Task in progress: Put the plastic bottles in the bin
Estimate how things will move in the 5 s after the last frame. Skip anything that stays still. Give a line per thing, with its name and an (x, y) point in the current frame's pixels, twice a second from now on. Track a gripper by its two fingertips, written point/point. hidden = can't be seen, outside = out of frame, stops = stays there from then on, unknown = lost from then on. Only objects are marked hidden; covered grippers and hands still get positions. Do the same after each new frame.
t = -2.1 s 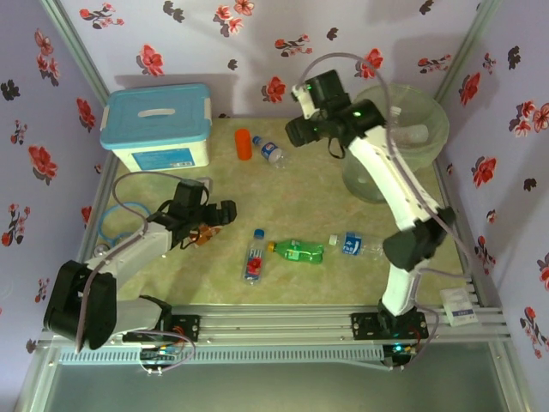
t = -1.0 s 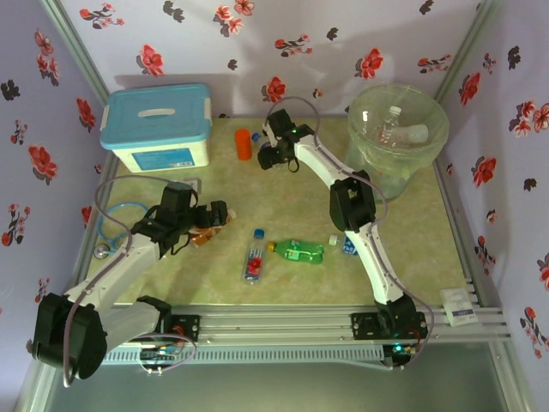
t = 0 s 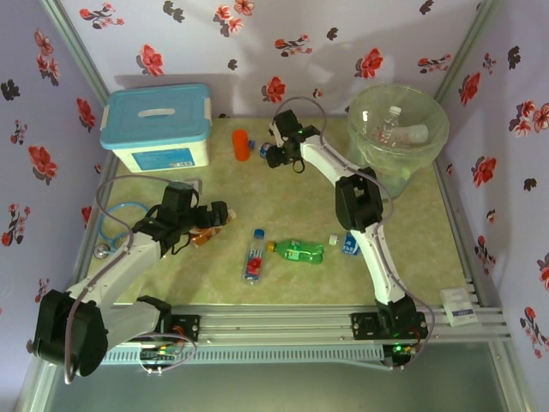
Pepsi bottle with blue cap: (270, 152) (287, 117) (365, 78) (417, 102) hidden (405, 130) hidden hidden (402, 131) stops
robot's right gripper: (273, 161)/(287, 156) (290, 136)/(306, 131) (362, 99)/(384, 98) (414, 121)/(436, 124) (408, 126)/(436, 131) (402, 115)/(423, 117) (397, 139)/(410, 140) (402, 120)/(424, 123) (359, 123)/(385, 120) (294, 233)/(312, 213) (292, 268)/(307, 242)

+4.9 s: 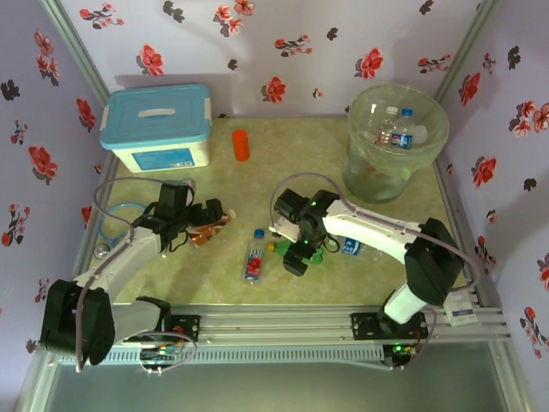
green bottle with yellow cap: (298, 251) (298, 253) (297, 242) (293, 217) hidden hidden hidden hidden (421, 130) stops
robot's right gripper: (296, 268)/(311, 242) (289, 266)/(303, 241) (293, 257)/(304, 240) (287, 208)/(299, 195) (358, 112)/(378, 106) (416, 104)/(434, 105) (413, 119)/(439, 122) (419, 113)/(439, 116) (421, 118)/(436, 120) (401, 110)/(421, 110) (380, 134)/(405, 133)

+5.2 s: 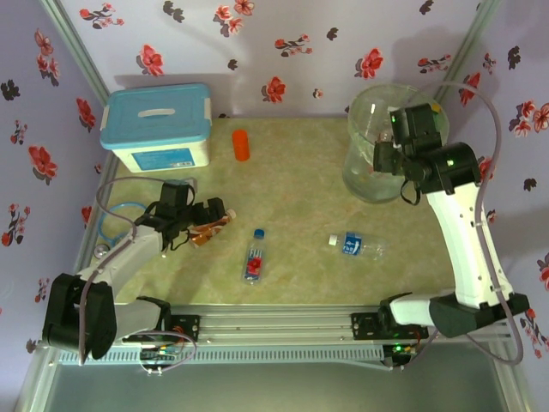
blue-label bottle with white cap: (359, 245) (359, 245) (359, 245) (358, 249) (357, 250) (355, 231) (361, 158) (406, 106) (422, 118) (411, 123) (408, 125)
robot's right gripper: (383, 155)/(408, 156) (371, 184)/(403, 195) (361, 225)/(378, 253) (357, 234)/(367, 263) (353, 237)/(361, 257) (351, 230)/(359, 246) (351, 138)/(365, 147) (401, 99)/(418, 109) (419, 110)/(436, 120) (404, 117)/(420, 130) (418, 98)/(441, 112)

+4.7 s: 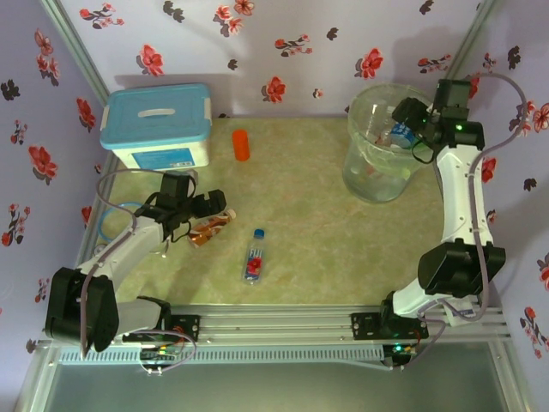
blue-label bottle with white cap: (408, 126) (407, 124) (389, 126) stops
water bottle with red flower label: (254, 258) (254, 258) (254, 258) (254, 258) (254, 258) (254, 258) (254, 258) (255, 258) (257, 258) (262, 255) (265, 245)
robot's right gripper: (402, 113)/(424, 130) (414, 104)/(429, 112) (383, 110)/(397, 116) (383, 107)/(397, 113) (391, 95)/(410, 102) (299, 169)/(324, 167) (258, 223)/(288, 221) (245, 254)/(272, 250) (249, 260)/(271, 257) (254, 259)/(270, 256) (259, 248)/(272, 244)

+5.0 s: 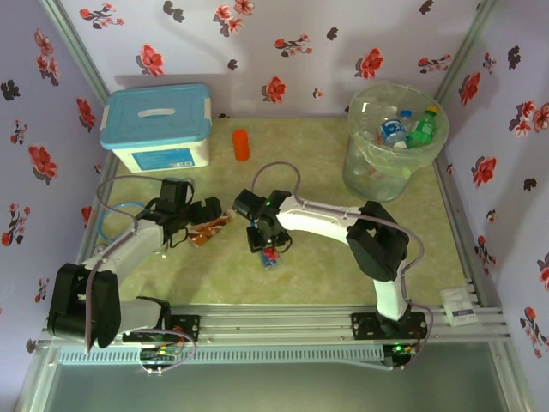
water bottle with red flower label: (265, 245) hidden hidden hidden hidden hidden (413, 120) stops
robot's left gripper: (188, 214)/(215, 207) (187, 213)/(215, 206) (187, 212)/(214, 205) (187, 213)/(215, 206) (188, 213)/(215, 206) (189, 214)/(216, 207) (189, 214)/(216, 207) (189, 213)/(216, 206) (186, 218)/(214, 215) (186, 224)/(215, 220) (192, 231)/(220, 228)
robot's right gripper: (259, 247)/(272, 244) (299, 153)/(313, 151) (382, 84)/(399, 85) (405, 80)/(421, 78) (402, 97)/(417, 92) (401, 116)/(422, 112) (402, 111)/(431, 110) (411, 116)/(426, 116) (407, 117)/(421, 118) (401, 111)/(429, 115) (376, 117)/(402, 121)

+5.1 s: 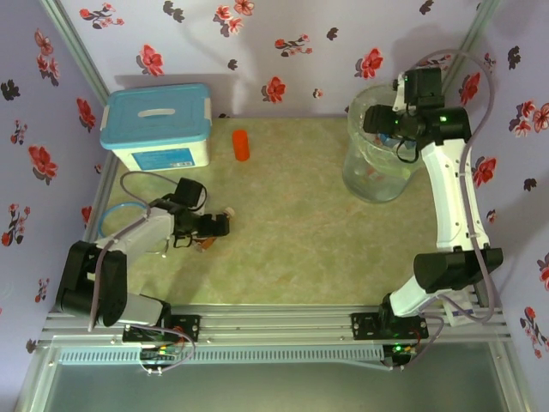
brown tea bottle: (214, 231) (219, 212) (224, 193) (230, 174) (233, 170) (234, 166) (261, 147) (332, 110) (388, 98) (387, 114) (384, 119)
robot's left gripper: (196, 232)/(224, 229) (204, 241)/(226, 239) (214, 221)/(230, 220) (226, 184)/(241, 186) (231, 179)/(246, 181) (231, 178)/(247, 180) (226, 180)/(250, 182) (210, 183)/(236, 184) (208, 186)/(234, 186) stops
robot's right gripper: (371, 121)/(398, 125) (349, 130)/(375, 133) (322, 138)/(345, 140) (269, 148)/(284, 151) (234, 161)/(246, 166) (234, 160)/(240, 163) (247, 148)/(252, 151) (352, 77)/(360, 80) (395, 86)/(405, 88) (392, 103)/(400, 105) (382, 112)/(389, 114)

